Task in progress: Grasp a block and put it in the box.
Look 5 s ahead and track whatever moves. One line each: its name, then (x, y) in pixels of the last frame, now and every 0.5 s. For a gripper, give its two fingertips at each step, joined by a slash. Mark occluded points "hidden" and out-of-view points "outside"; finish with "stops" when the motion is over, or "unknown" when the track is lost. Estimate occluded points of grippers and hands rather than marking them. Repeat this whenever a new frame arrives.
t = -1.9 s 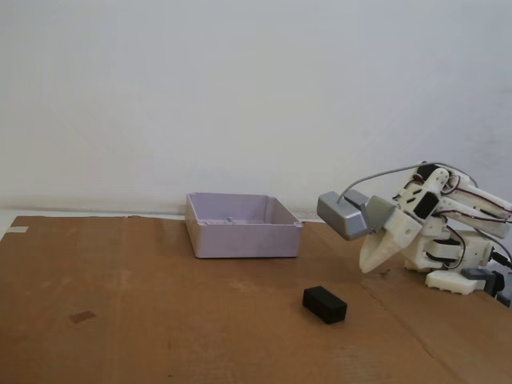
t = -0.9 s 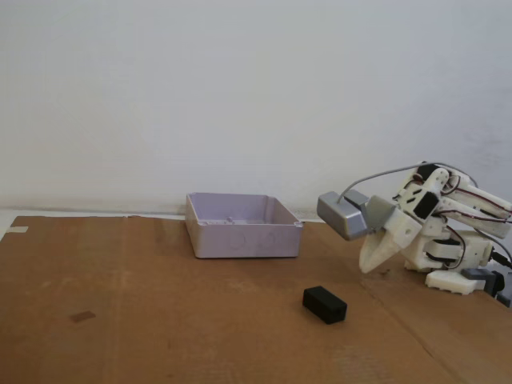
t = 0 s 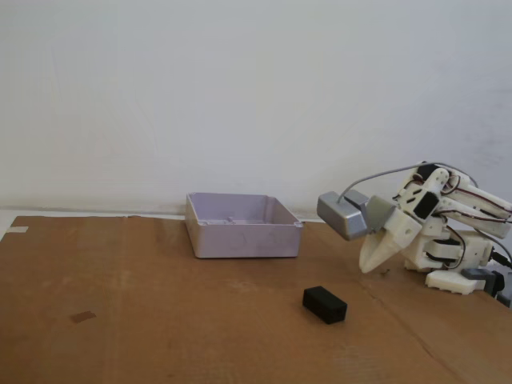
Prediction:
gripper: (359, 269)/(359, 269) (359, 269)/(359, 269) (358, 268)/(358, 268) (348, 256)/(348, 256) (334, 232)/(334, 232) (333, 228)/(333, 228) (336, 243)/(336, 243) (331, 257)/(331, 257) (330, 270)/(330, 270) (325, 268)/(325, 268) (324, 273)/(308, 262)

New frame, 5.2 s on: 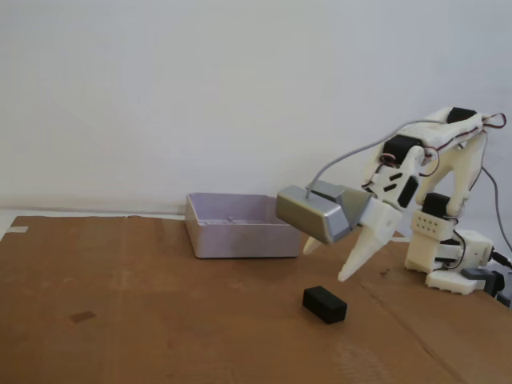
gripper: (333, 276)/(298, 251) (342, 279)/(303, 252) (349, 291)/(302, 265) (352, 288)/(303, 270) (348, 295)/(295, 284) (339, 292)/(285, 279) (341, 298)/(285, 284) (345, 300)/(290, 287) (346, 309)/(290, 301) (344, 317)/(288, 313) (332, 312)/(275, 304)

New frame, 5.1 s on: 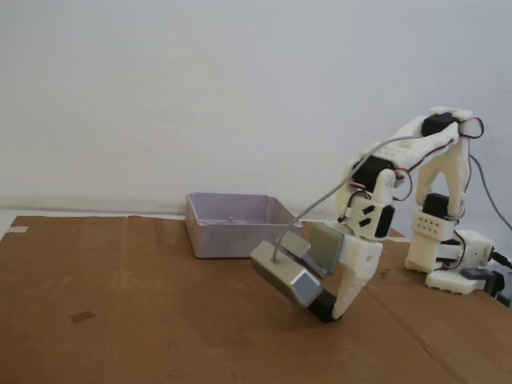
gripper: (331, 312)/(274, 303) (331, 312)/(274, 303) (329, 313)/(272, 302) (330, 316)/(273, 307) (330, 316)/(273, 307) (331, 322)/(289, 317) (330, 323)/(296, 319) stops

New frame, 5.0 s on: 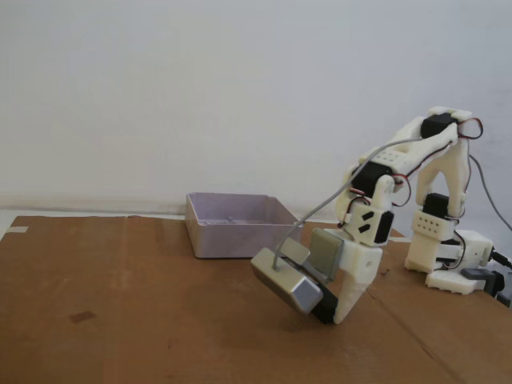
black rectangular block: (322, 305) (322, 305) (322, 304) (320, 294) (309, 266) (294, 227) (278, 194) (271, 181) (266, 175) (260, 188) (253, 206)
gripper: (330, 323)/(295, 318) (330, 323)/(295, 318) (330, 323)/(295, 318) (328, 313)/(294, 305) (316, 285)/(282, 270) (299, 243)/(267, 220) (275, 203)/(248, 175) (264, 189)/(242, 163) (262, 178)/(244, 153) (243, 193)/(226, 169) (243, 212)/(225, 189)

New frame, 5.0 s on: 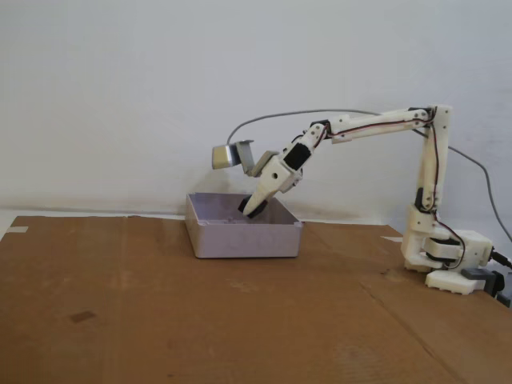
black rectangular block: (253, 206) (253, 217) (250, 220) (250, 221) (250, 225) (250, 229) stops
gripper: (243, 212)/(225, 189) (242, 225)/(223, 203) (239, 230)/(220, 208) (239, 230)/(220, 208) (240, 237)/(220, 216) (240, 239)/(216, 214) (240, 238)/(213, 212) (225, 216)/(202, 186) (222, 210)/(200, 179) (219, 181)/(200, 146) (220, 159)/(203, 119)

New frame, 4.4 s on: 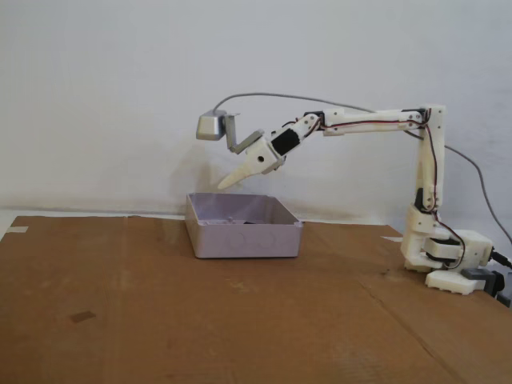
gripper: (219, 185)/(200, 150) (219, 163)/(202, 124) (225, 163)/(217, 146) (229, 159)/(229, 159) (232, 169)/(232, 169) (249, 180)/(249, 180) (276, 185)/(276, 185) (300, 194)/(300, 194) (316, 209)/(316, 209) (319, 214)/(319, 214) (328, 234)/(328, 234)

